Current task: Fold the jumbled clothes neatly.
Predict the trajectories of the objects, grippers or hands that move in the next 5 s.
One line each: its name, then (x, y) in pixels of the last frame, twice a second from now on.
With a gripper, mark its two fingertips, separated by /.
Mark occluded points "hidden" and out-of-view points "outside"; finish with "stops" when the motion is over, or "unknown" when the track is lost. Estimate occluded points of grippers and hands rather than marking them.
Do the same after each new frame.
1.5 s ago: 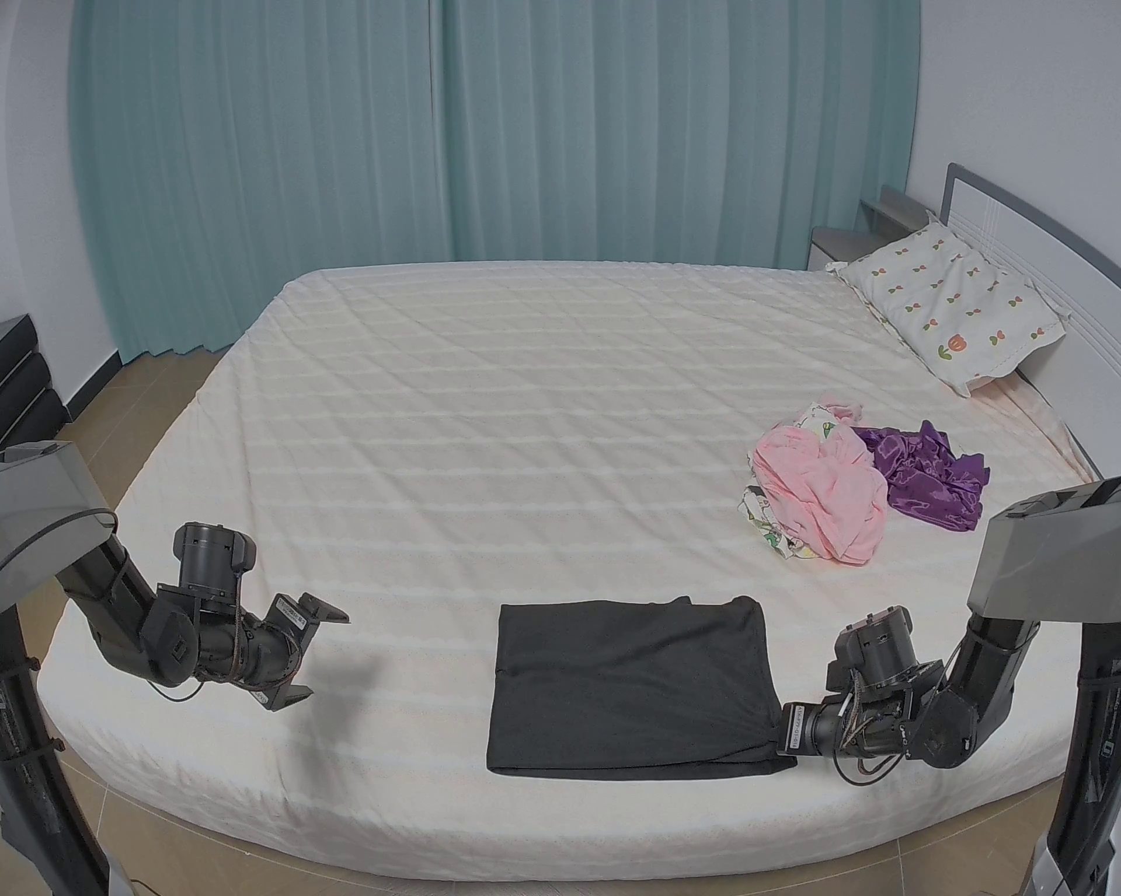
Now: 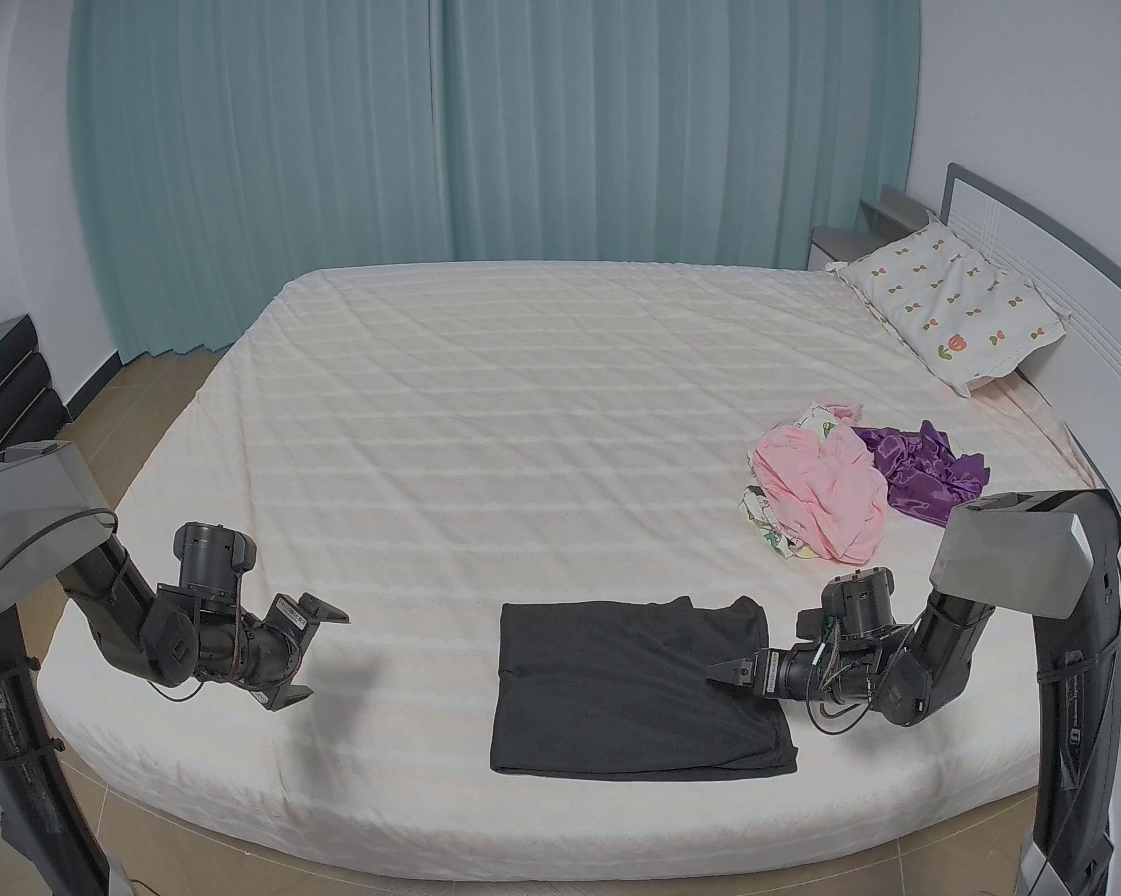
black folded garment: (638, 689) (638, 691) (638, 692) (647, 693) (679, 695) (710, 697) (741, 698) (736, 702) (729, 711) stops
robot's right gripper: (708, 669)/(764, 675) (684, 678)/(739, 679) (688, 683)/(702, 683) (724, 680)/(729, 681) (761, 672)/(767, 673) (794, 667)/(799, 669) (824, 670)/(829, 671) (818, 676)/(838, 681) (821, 650)/(865, 665) (829, 642)/(841, 649) (840, 620)/(842, 622)

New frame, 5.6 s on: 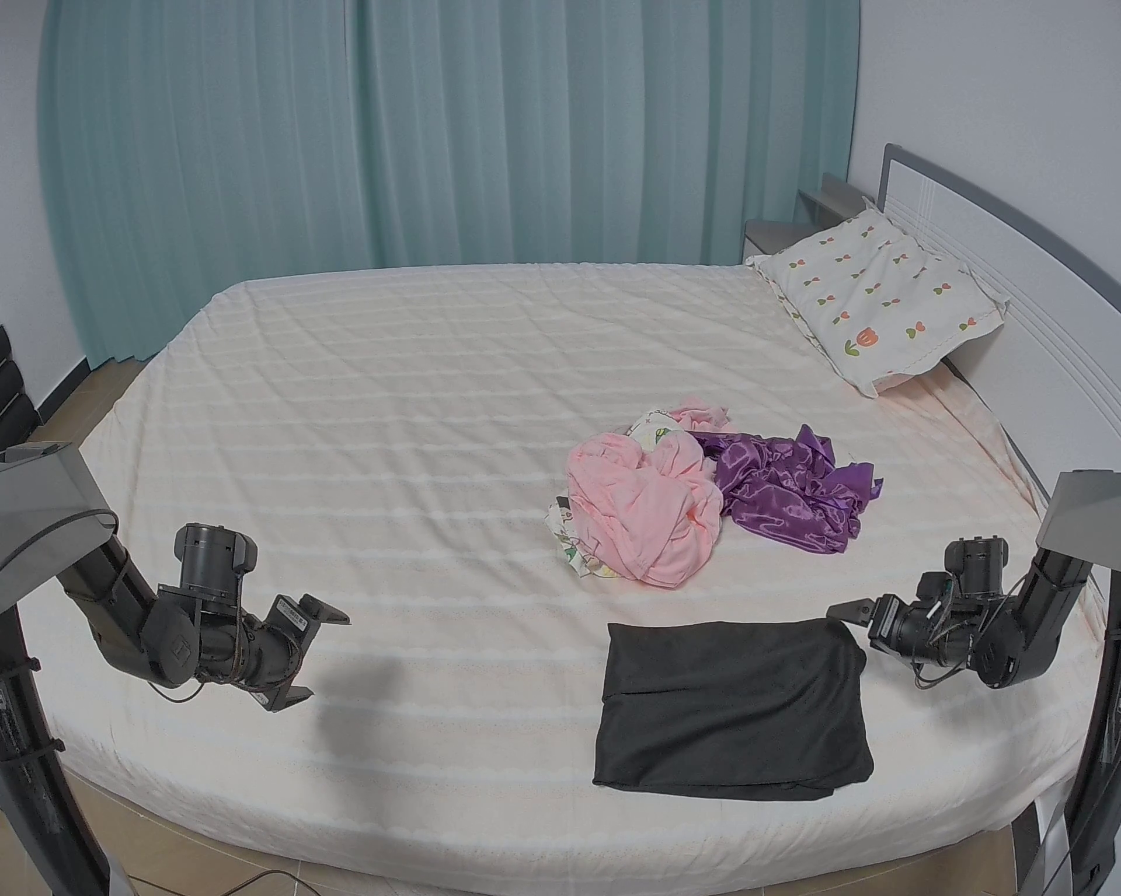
black folded garment: (732, 709) (729, 692) (728, 682) stops
robot's left gripper: (312, 690)/(348, 621) (312, 690)/(348, 621) (312, 690)/(348, 621) (313, 690)/(348, 621) (312, 691)/(348, 621) (312, 690)/(348, 621) (308, 672)/(343, 601) (241, 582)/(285, 510) (114, 593)/(149, 553) (48, 660)/(94, 665) (15, 718)/(81, 738)
robot's right gripper: (834, 614)/(876, 644) (845, 704)/(892, 709) (840, 730)/(855, 729) (860, 734)/(863, 734) (875, 742)/(877, 742) (850, 712)/(900, 701) (841, 643)/(893, 640) (911, 535)/(959, 549) (985, 539)/(1025, 547) (1011, 675)/(1044, 661) (1005, 795)/(1056, 736)

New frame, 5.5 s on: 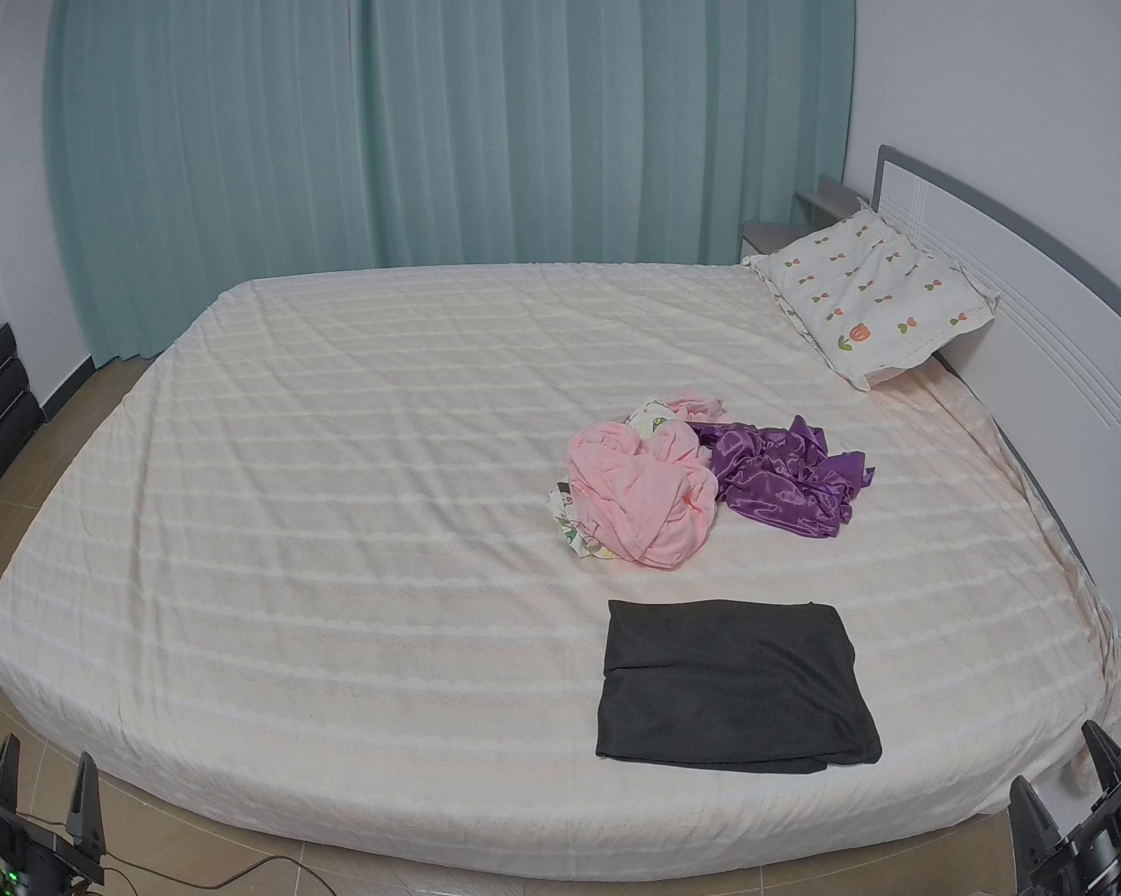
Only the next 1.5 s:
robot's left gripper: (18, 739)/(90, 758) (24, 744)/(96, 763) (35, 744)/(108, 770) (57, 748)/(138, 794)
robot's right gripper: (1022, 774)/(1087, 722) (987, 843)/(1048, 753) (1039, 772)/(1099, 720) (1051, 757)/(1112, 715)

